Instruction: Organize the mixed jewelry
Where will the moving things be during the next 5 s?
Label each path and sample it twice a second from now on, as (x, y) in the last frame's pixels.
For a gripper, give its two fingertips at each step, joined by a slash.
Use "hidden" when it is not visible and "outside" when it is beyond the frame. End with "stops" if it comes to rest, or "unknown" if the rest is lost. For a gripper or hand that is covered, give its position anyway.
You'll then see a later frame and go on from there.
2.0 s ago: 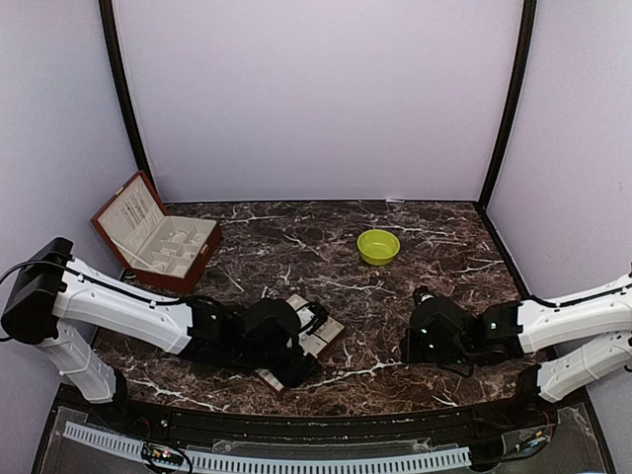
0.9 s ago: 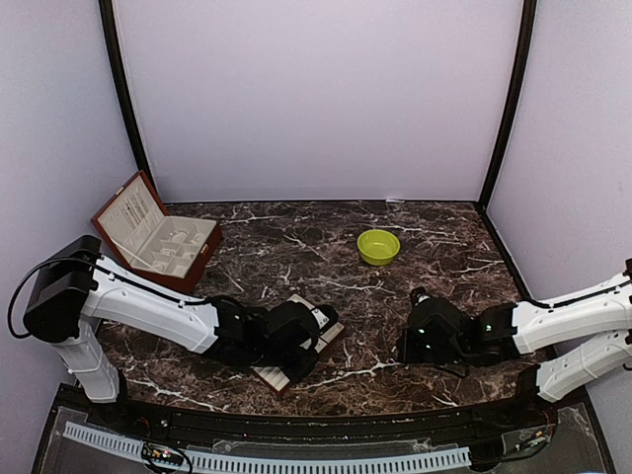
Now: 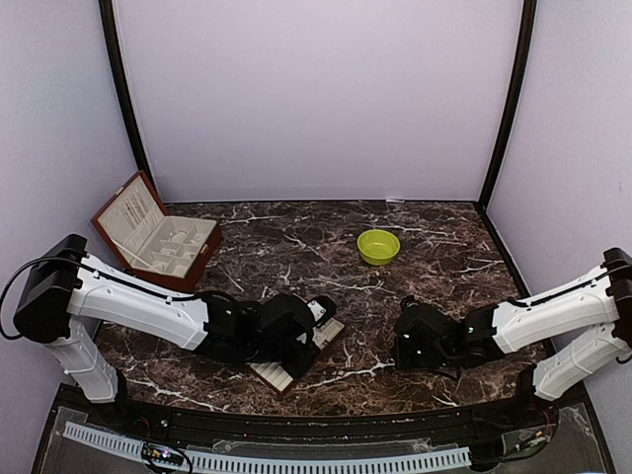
robot's right gripper: (393, 351)/(400, 350) (390, 359)/(396, 358) (390, 364)/(395, 362) (387, 363)/(389, 362) (385, 363)/(386, 363) (365, 353)/(365, 352) (340, 346)/(341, 346) (330, 340)/(331, 340) (324, 338)/(324, 338) (321, 335)/(322, 335) (320, 334)/(324, 334)

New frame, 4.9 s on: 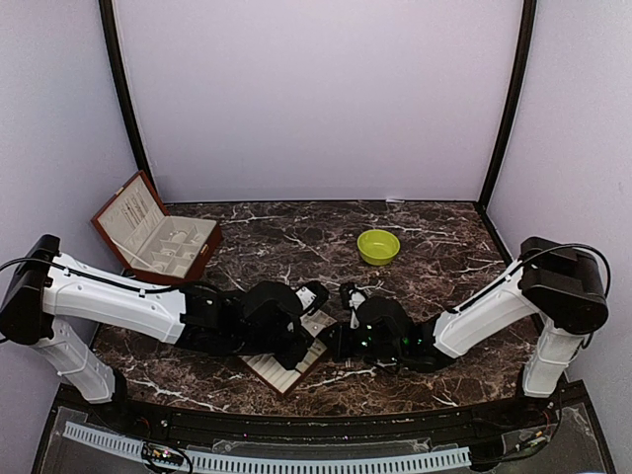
robot's right gripper: (319, 334)/(323, 334) (337, 328)/(346, 329) (385, 333)/(400, 333) (393, 344)/(402, 343) (390, 347)/(397, 346) (385, 347)/(392, 346) (389, 348)/(390, 348) (378, 341)/(378, 341) (338, 346)/(338, 346) (317, 345)/(317, 345) (316, 345)/(316, 345)

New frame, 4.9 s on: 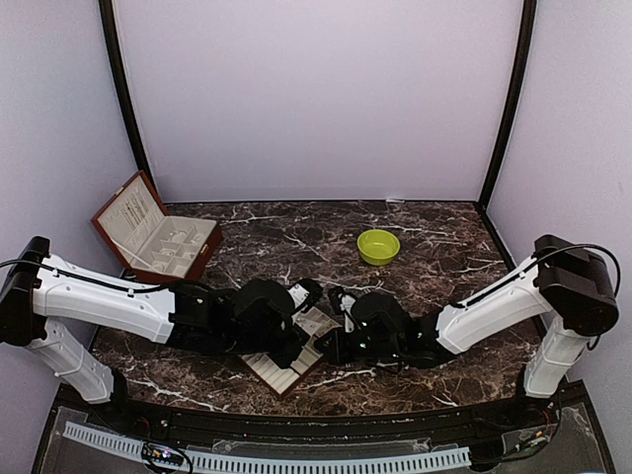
robot's left gripper: (306, 337)/(307, 338) (306, 338)/(306, 338) (305, 339)/(305, 340) (307, 342)/(307, 342) (308, 355)/(308, 356) (307, 361)/(307, 361) (307, 340)/(326, 358) (259, 247)/(287, 258) (201, 217)/(228, 218) (200, 225)/(220, 224) (210, 234)/(223, 234)
robot's right gripper: (316, 345)/(316, 345) (314, 340)/(315, 340) (316, 342)/(322, 341) (340, 332)/(349, 331) (363, 325)/(373, 325) (367, 324)/(378, 324) (368, 320)/(383, 320) (377, 304)/(398, 305) (392, 295)/(422, 301) (408, 287)/(437, 295) (415, 288)/(449, 296)

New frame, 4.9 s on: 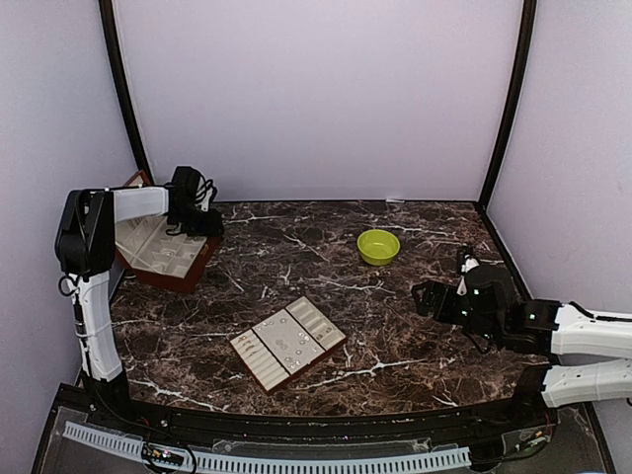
brown jewelry box: (160, 237) (174, 239) (188, 241) (217, 247) (256, 257) (280, 269) (284, 274) stops
beige ring and earring tray: (288, 344) (288, 344) (288, 344) (288, 345) (290, 351) (296, 371) (297, 377) stops
robot's left gripper: (209, 232)/(224, 233) (216, 236)/(218, 236) (227, 246)/(229, 247) (275, 275)/(276, 276) (302, 301)/(303, 302) (321, 329)/(322, 331) (323, 280)/(330, 306) (210, 200)/(233, 211) (191, 221)/(213, 224) stops
robot's right gripper: (414, 288)/(447, 296) (419, 288)/(453, 296) (420, 290)/(454, 297) (429, 288)/(464, 297) (418, 287)/(454, 296) (413, 291)/(448, 298) (408, 282)/(443, 291) (401, 268)/(440, 275) (412, 287)/(443, 290) (425, 305)/(447, 306) (427, 302)/(441, 303)

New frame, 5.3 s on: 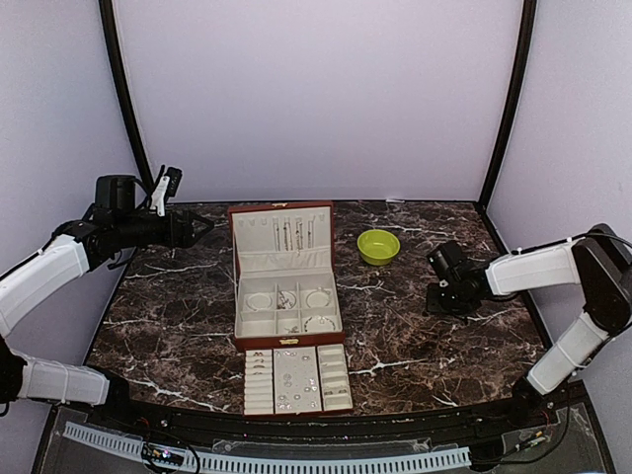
thin chain necklace: (425, 313) (424, 317) (417, 316) (407, 313) (397, 311) (397, 311) (397, 310) (397, 311) (396, 313) (388, 310) (374, 295)
robot's left gripper: (192, 223)/(213, 225) (194, 225)/(213, 228) (199, 226)/(217, 229) (237, 241)/(250, 256) (319, 289)/(330, 308) (367, 290)/(376, 304) (381, 303)/(388, 314) (392, 303)/(397, 313) (399, 308)/(400, 309) (396, 290)/(396, 290) (389, 267)/(390, 267)
robot's right gripper: (434, 305)/(442, 306) (432, 312)/(432, 312) (414, 302)/(415, 302) (407, 292)/(408, 292) (395, 295)/(396, 295) (394, 296)/(394, 296) (394, 296)/(394, 296) (394, 296)/(394, 296) (395, 297)/(395, 297) (402, 281)/(412, 285) (409, 300)/(413, 298)

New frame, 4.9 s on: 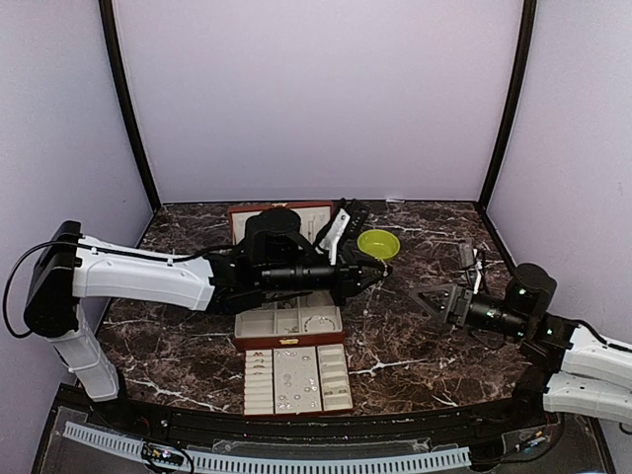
thin chain necklace: (375, 296) (370, 292) (368, 289) (366, 284) (365, 280) (362, 273) (360, 266) (367, 285) (367, 296) (356, 301) (338, 300)
robot's left gripper: (390, 270)/(391, 271) (383, 262)/(384, 262) (380, 257)/(381, 257) (380, 253)/(380, 253) (379, 249)/(379, 249) (376, 241)/(377, 242) (371, 236)/(371, 237) (333, 276)/(334, 277) (327, 281)/(344, 300) (336, 277)/(350, 297) (319, 288)/(333, 307)
robot's right gripper: (410, 294)/(415, 293) (393, 314)/(399, 306) (372, 310)/(384, 302) (367, 297)/(381, 292) (361, 289)/(375, 285) (361, 285)/(374, 283) (363, 283)/(365, 283) (385, 256)/(386, 256) (380, 255)/(380, 255) (363, 267)/(363, 267) (339, 265)/(339, 265)

